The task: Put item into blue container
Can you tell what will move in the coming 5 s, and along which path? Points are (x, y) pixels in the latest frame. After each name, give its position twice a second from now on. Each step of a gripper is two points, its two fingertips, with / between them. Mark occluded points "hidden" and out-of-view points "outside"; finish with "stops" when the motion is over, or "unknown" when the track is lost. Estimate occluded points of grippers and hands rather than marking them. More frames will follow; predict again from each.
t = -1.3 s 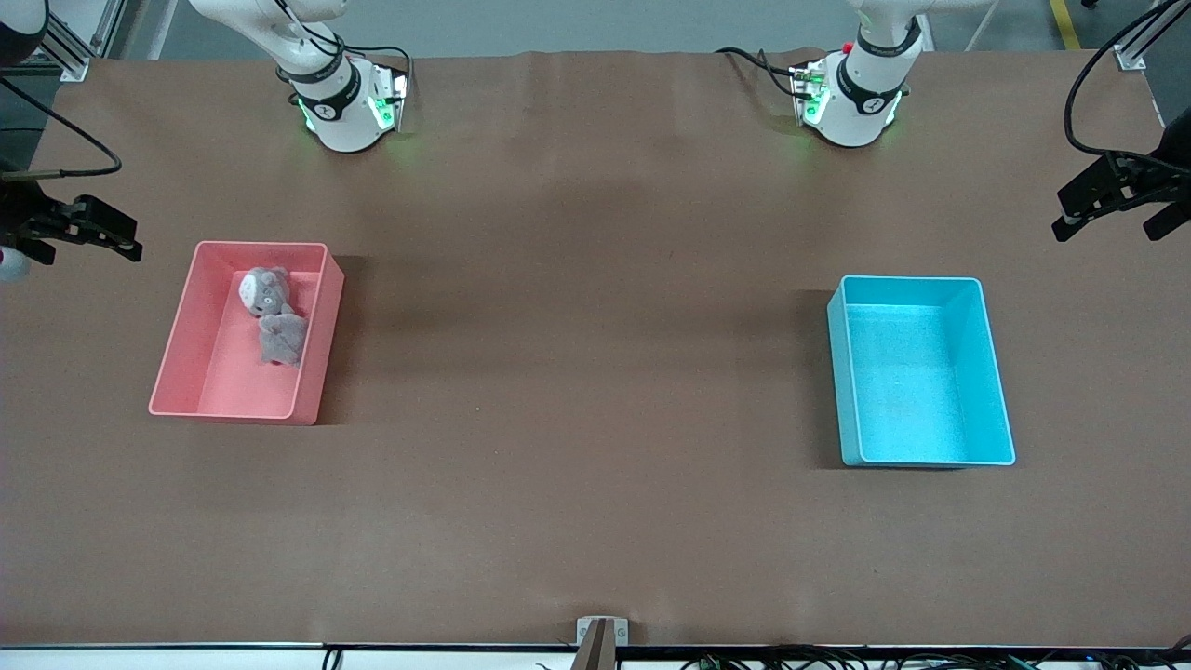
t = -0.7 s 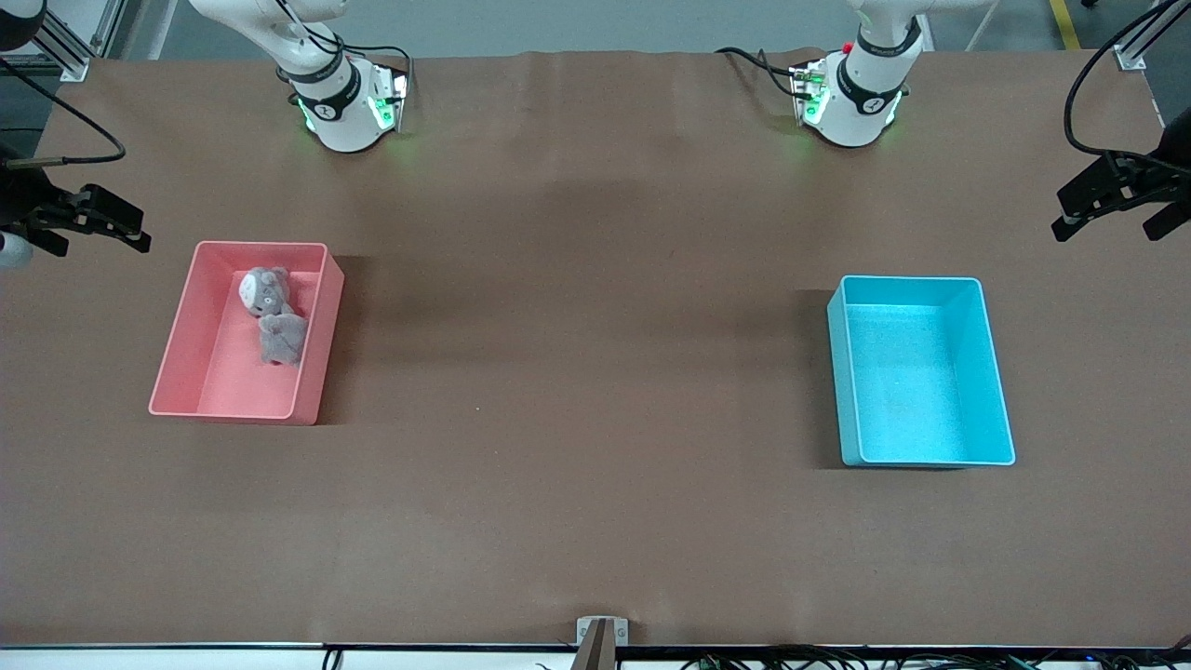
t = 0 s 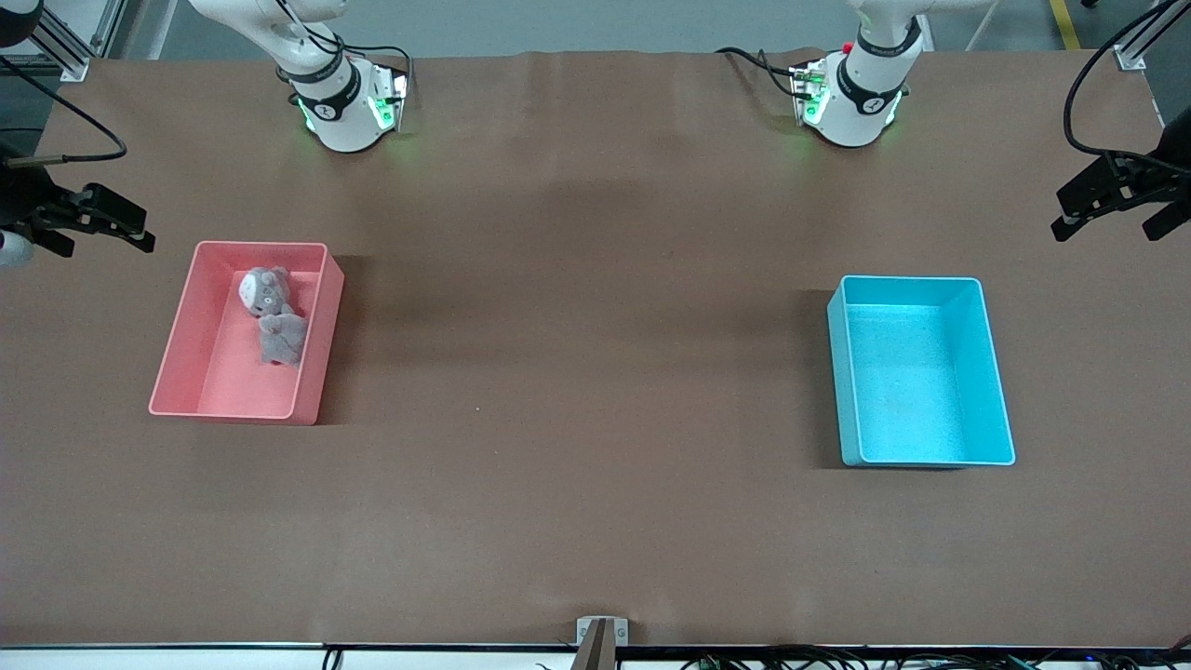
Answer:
robot's right gripper: (75, 250)/(149, 245) (89, 245)/(161, 242) (91, 246)/(163, 243) (88, 245)/(161, 243) (84, 248)/(157, 246) (79, 247)/(153, 245) (101, 302)/(170, 302) (126, 343)/(188, 346) (168, 343)/(221, 348) (173, 340)/(225, 345) (175, 337)/(227, 343)

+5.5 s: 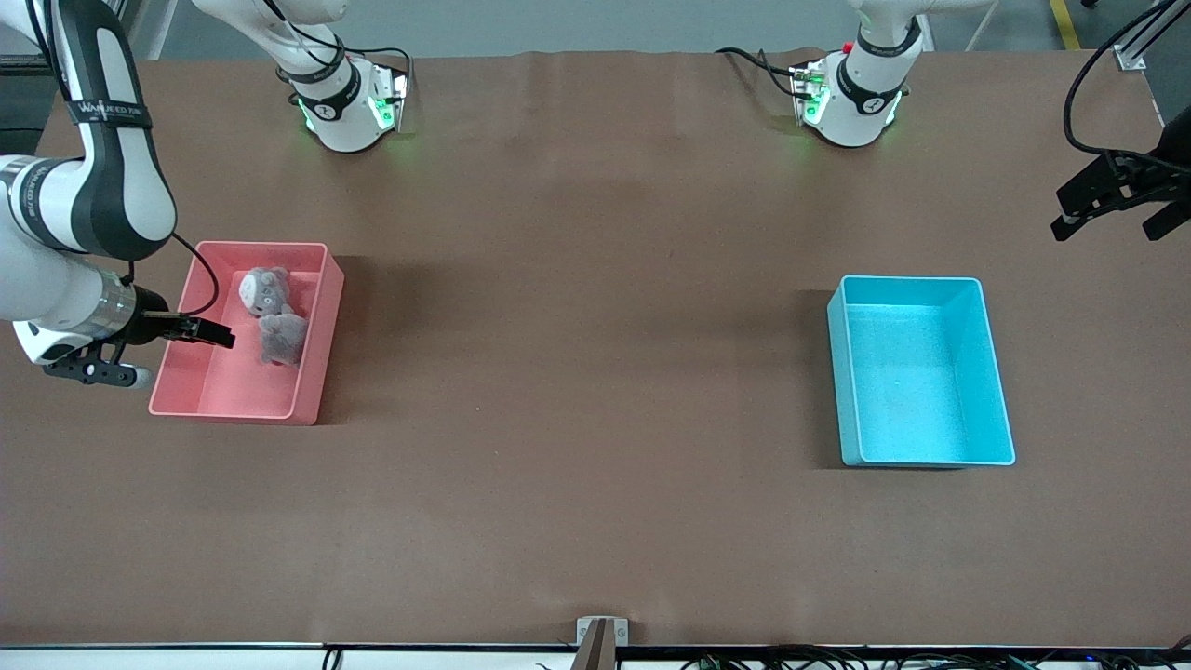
grey plush toy: (281, 337) (281, 337) (281, 337) (281, 337) (281, 337) (280, 337) (247, 342) (283, 351) (418, 357) (507, 362) (540, 370)
robot's right gripper: (177, 333)/(228, 341) (185, 329)/(236, 337) (213, 331)/(260, 340) (238, 331)/(282, 341) (261, 328)/(302, 339) (281, 328)/(305, 334) (254, 335)/(269, 339) (266, 341)/(281, 349) (438, 353)/(446, 361) (537, 356)/(543, 363) (544, 363)/(548, 369)

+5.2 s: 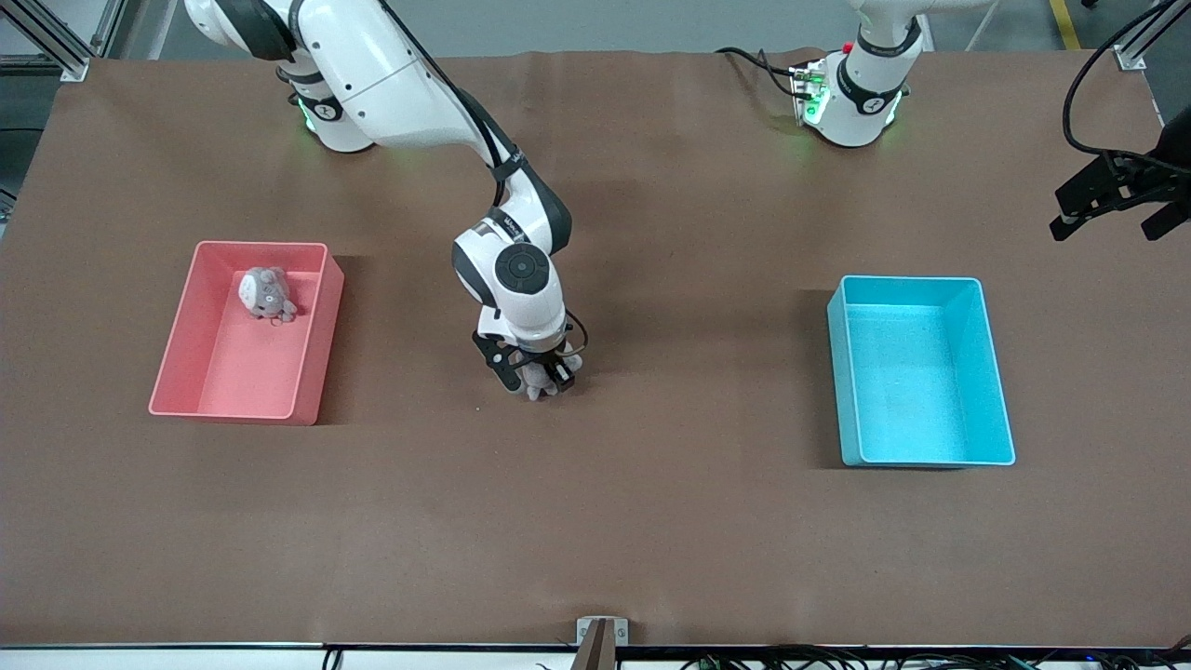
grey plush toy: (542, 374) (554, 395) (543, 398) (543, 398) (543, 398) (543, 398) (543, 398) (543, 398) (541, 396) (540, 395) (557, 395)
grey and white plush toy: (266, 292) (266, 292) (266, 292) hidden (266, 292) (266, 292) (266, 292) (270, 295) (277, 301) (285, 307) (339, 326)
robot's left gripper: (1057, 235)/(1143, 233) (1048, 228)/(1131, 226) (939, 256)/(1008, 258) (778, 287)/(841, 283) (623, 329)/(676, 313) (559, 362)/(605, 345) (539, 390)/(577, 365) (534, 388)/(571, 364) (536, 403)/(569, 375) (531, 397)/(564, 369) (526, 390)/(552, 370)
robot's right gripper: (547, 368)/(553, 376) (549, 369)/(574, 402) (499, 370)/(536, 408) (324, 389)/(375, 413) (182, 367)/(236, 379) (199, 329)/(246, 336) (227, 298)/(271, 306) (240, 284)/(280, 292) (249, 288)/(264, 290) (238, 299)/(256, 305) (393, 325)/(405, 334)

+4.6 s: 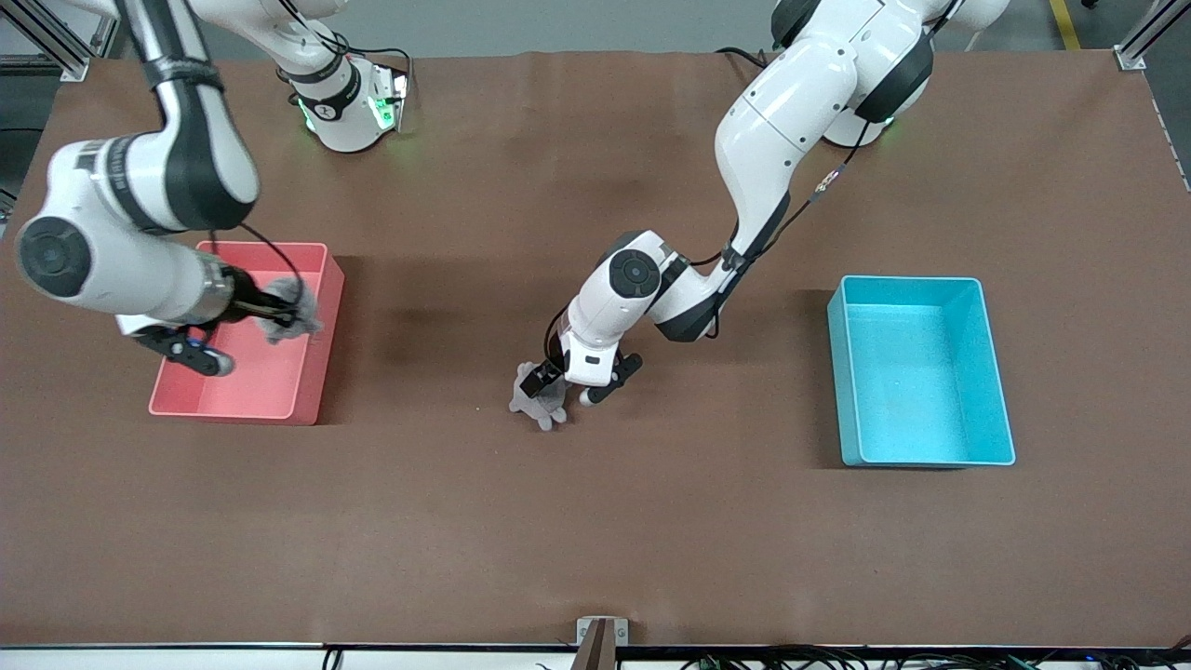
grey plush toy: (540, 395) (562, 395) (585, 396) (608, 396) (736, 362) (855, 363) (918, 359) stops
grey and white plush toy: (287, 309) (357, 331) (427, 353) (497, 375) (566, 384) (587, 396) (571, 418) stops
robot's left gripper: (529, 394)/(562, 367) (527, 389)/(547, 374) (540, 401)/(547, 396) (602, 388)/(609, 384) (738, 344)/(747, 342) (862, 347)/(872, 346) (936, 342)/(945, 343) (931, 343)/(940, 344) (915, 346)/(941, 348) (874, 347)/(934, 354) (738, 359)/(795, 349)
robot's right gripper: (278, 303)/(295, 311) (419, 338)/(429, 347) (449, 366)/(459, 376) (495, 368)/(504, 378) (568, 377)/(576, 387) (583, 382)/(599, 403) (488, 403)/(527, 435) (298, 412)/(356, 423) (159, 372)/(223, 374) (120, 348)/(187, 353) (110, 345)/(178, 349)

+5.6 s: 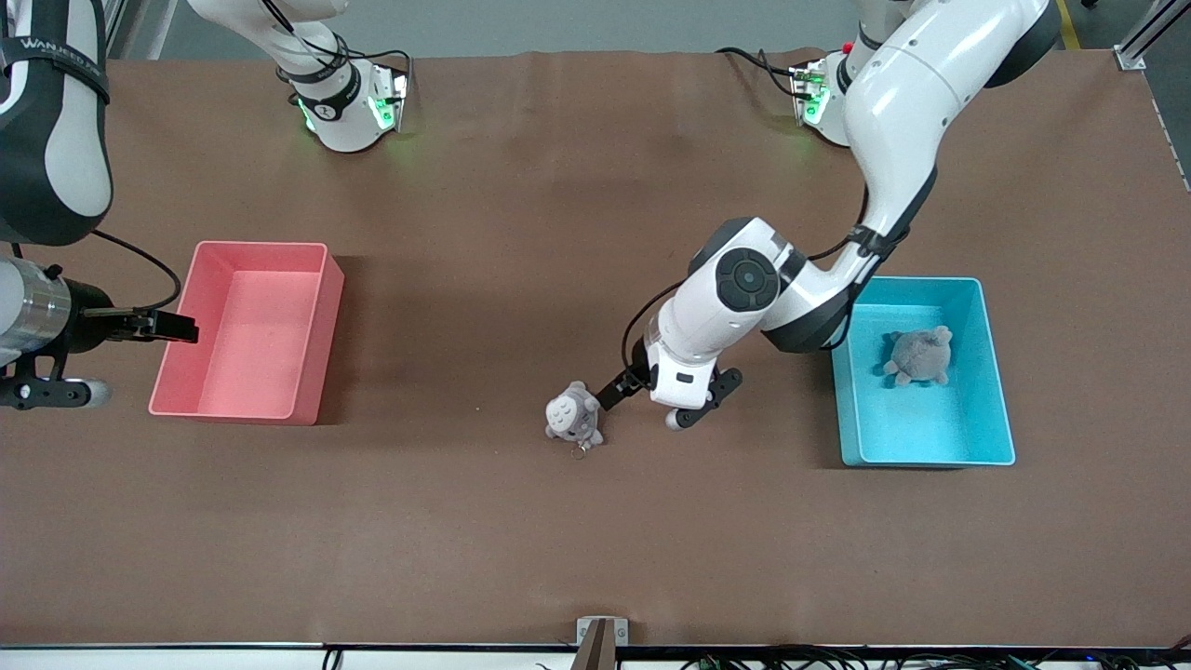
grey and white plush toy: (573, 415) (573, 415) (573, 415) (573, 415) (573, 416) (577, 422) (590, 423) (675, 371) (796, 343) (864, 343) (894, 354)
robot's left gripper: (605, 403)/(644, 373) (574, 413)/(605, 379) (569, 415)/(598, 382) (564, 430)/(591, 397) (563, 430)/(585, 405) (564, 431)/(571, 422) (584, 428)/(590, 421) (665, 368)/(675, 363) (788, 324)/(800, 322) (904, 330)/(916, 330) (888, 344)/(899, 344)
robot's right gripper: (123, 332)/(192, 334) (102, 337)/(173, 335) (88, 316)/(158, 312) (66, 284)/(140, 281) (56, 254)/(132, 249) (57, 257)/(134, 248) (54, 255)/(131, 248) (61, 245)/(137, 238) stops

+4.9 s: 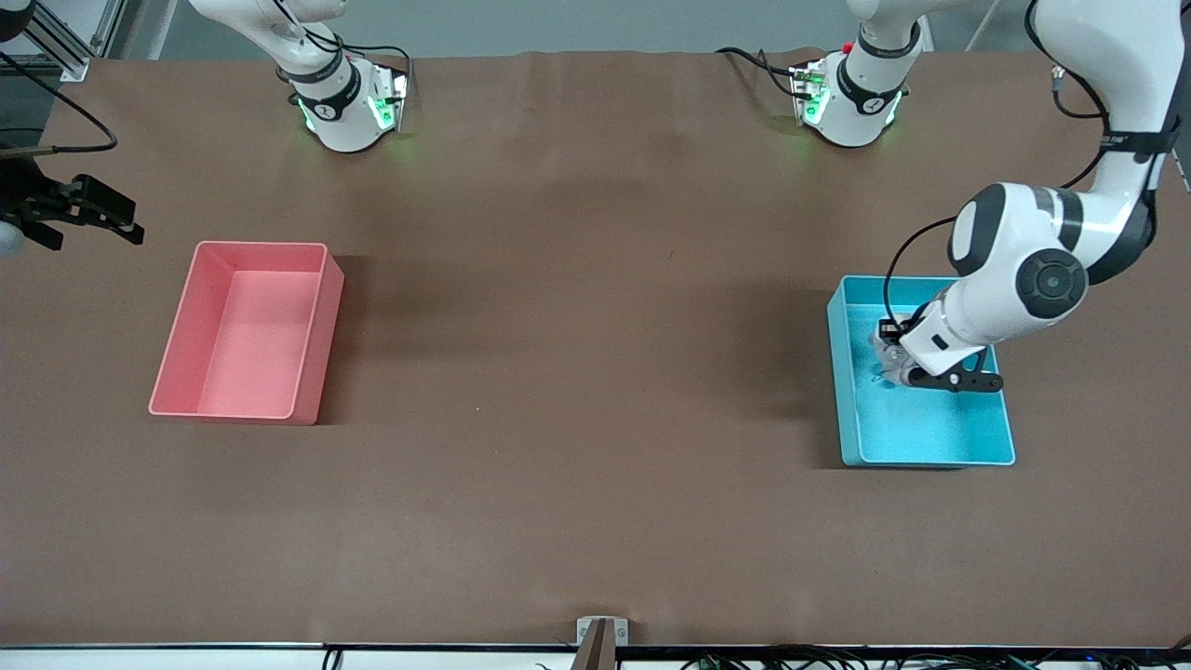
robot's left gripper: (895, 343)/(906, 343) (885, 345)/(896, 345) (886, 348)/(921, 349) (956, 324)/(1017, 321) (1014, 284)/(1085, 278) (1032, 264)/(1106, 258) (1036, 258)/(1111, 251) (1045, 257)/(1121, 250) (1061, 254)/(1142, 248) (1046, 252)/(1129, 248) (1048, 252)/(1130, 248)

